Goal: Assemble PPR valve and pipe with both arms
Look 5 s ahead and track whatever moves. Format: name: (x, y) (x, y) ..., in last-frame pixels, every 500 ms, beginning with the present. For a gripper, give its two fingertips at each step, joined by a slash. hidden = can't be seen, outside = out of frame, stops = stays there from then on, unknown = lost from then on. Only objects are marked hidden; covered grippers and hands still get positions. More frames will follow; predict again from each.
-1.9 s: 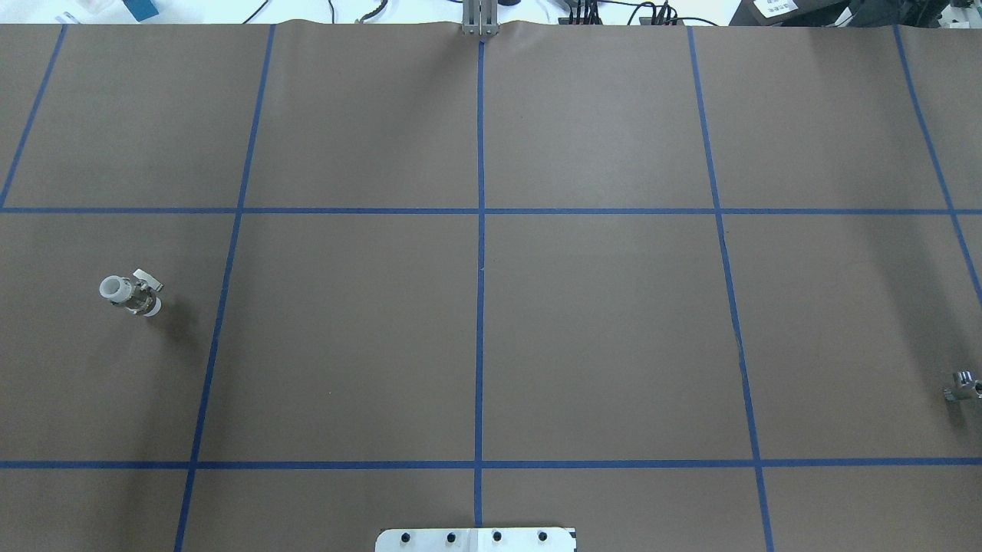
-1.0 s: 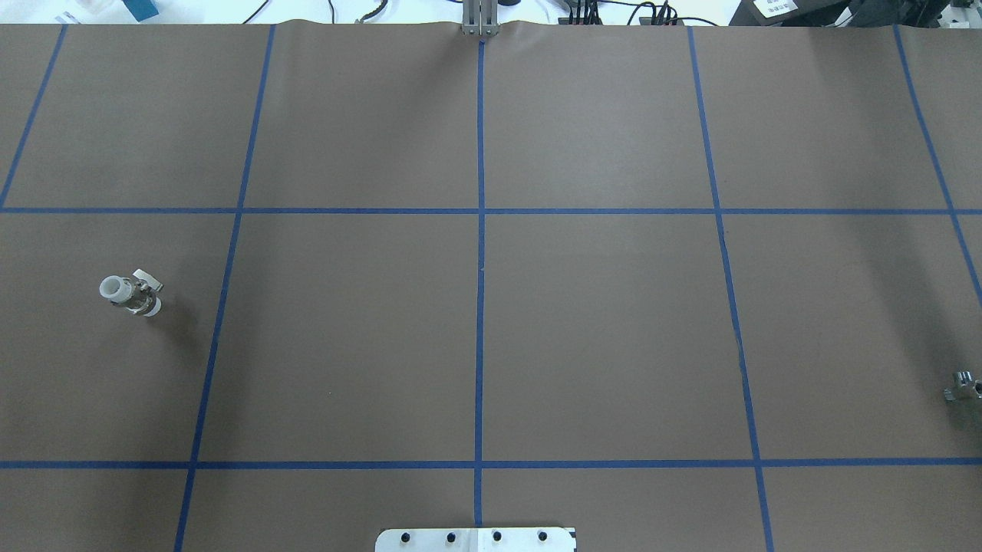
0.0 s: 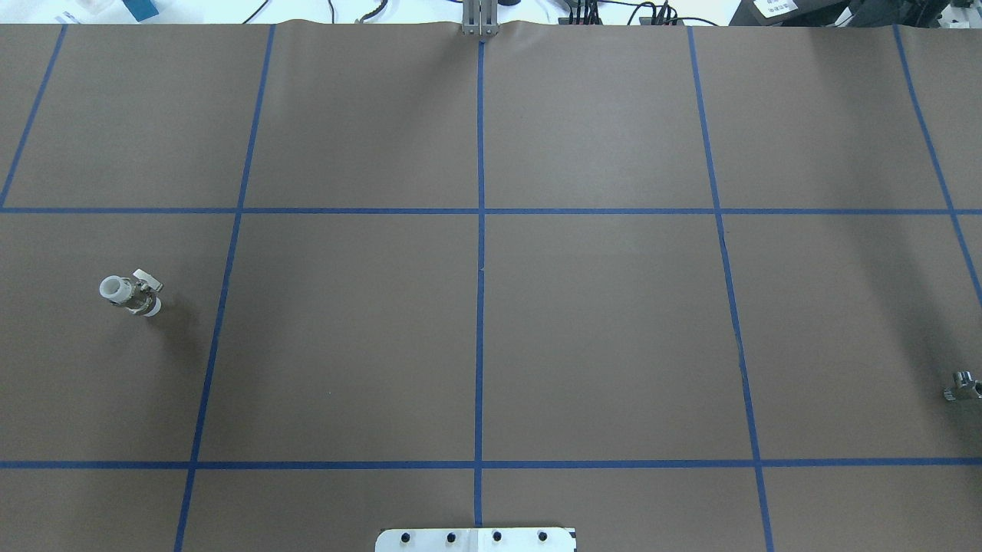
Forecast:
white PPR valve: (132, 293) (132, 293) (132, 293) (132, 293) (132, 293) (132, 293) (132, 293) (136, 291) (145, 288) (155, 284) (211, 257)
robot's left gripper: outside outside/(39, 217) (64, 238)/(115, 255) (96, 266)/(146, 284) (107, 284)/(156, 304) (108, 288)/(154, 307) (111, 290)/(153, 308) (112, 290)/(151, 306) (124, 290)/(148, 301) (138, 283)/(163, 293) (191, 255)/(219, 260)

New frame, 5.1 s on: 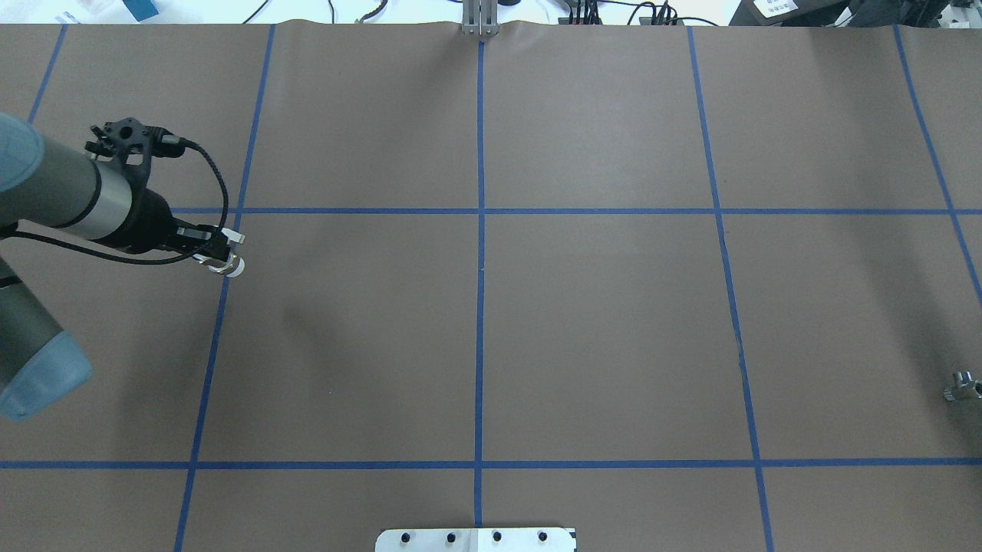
white PPR valve: (218, 253) (340, 281) (443, 285) (472, 300) (476, 306) stops
robot's left gripper: (203, 254)/(232, 258) (325, 278)/(357, 278) (439, 283)/(470, 277) (460, 297)/(490, 292) (466, 313)/(497, 308) (459, 313)/(513, 306) (396, 301)/(465, 303) (177, 216)/(248, 241) outside outside outside
robot's right gripper: outside outside outside outside outside outside outside (977, 236)/outside outside outside (961, 354)/outside

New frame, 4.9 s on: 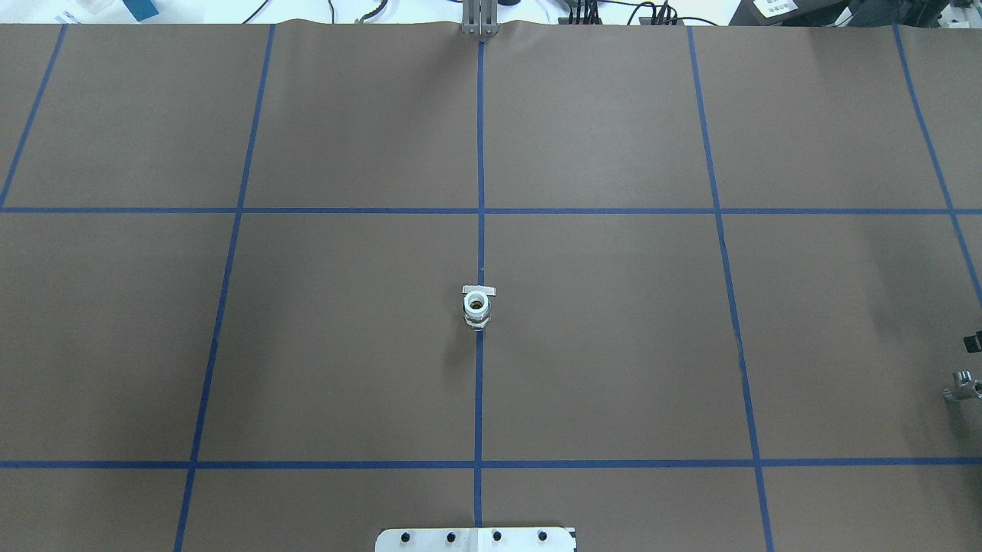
chrome pipe fitting: (965, 388) (965, 388) (965, 388) (965, 388) (965, 388) (961, 385) (920, 345) (880, 305) (835, 267) (710, 266) (586, 266)
robot's right gripper: (965, 349)/outside (943, 376)/outside (944, 390)/outside (951, 397)/outside (947, 396)/outside (952, 392)/(968, 388) (940, 384)/(955, 379) (889, 333)/(903, 330) (825, 260)/(841, 258) (717, 218)/(735, 217) (551, 233)/(571, 236)

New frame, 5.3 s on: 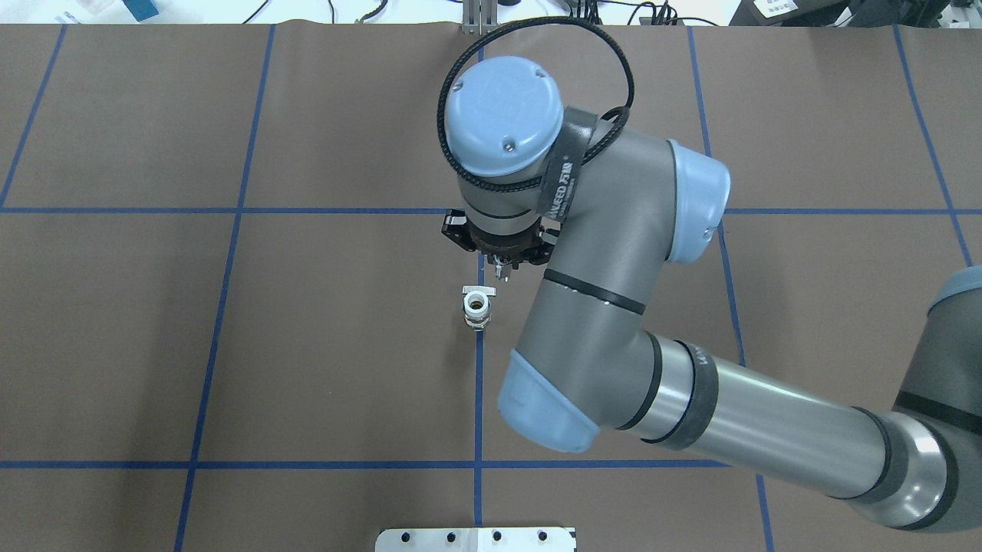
chrome pipe fitting: (502, 265) (474, 300) stops
robot's right gripper: (494, 259)/(513, 263) (459, 298)/(478, 301) (459, 299)/(478, 302) (464, 296)/(483, 299) (464, 296)/(482, 298) (464, 294)/(483, 296) (460, 292)/(479, 295) (464, 293)/(482, 295) (460, 292)/(489, 296) (441, 280)/(505, 287) (482, 195)/(549, 202)

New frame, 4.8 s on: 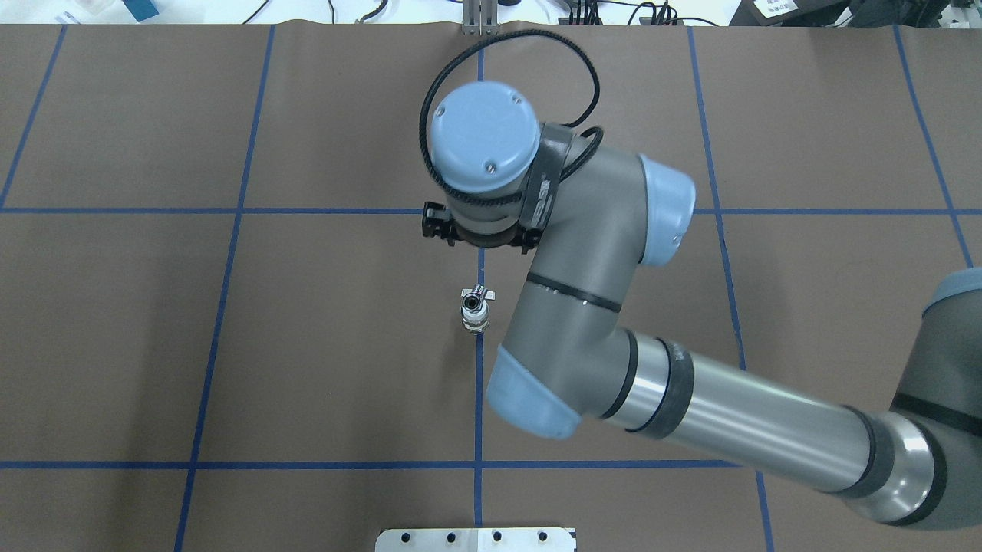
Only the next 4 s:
robot's right gripper: (453, 242)/(520, 249) (567, 133)/(635, 135) (766, 100)/(831, 87) (906, 138)/(966, 123) outside outside outside stops

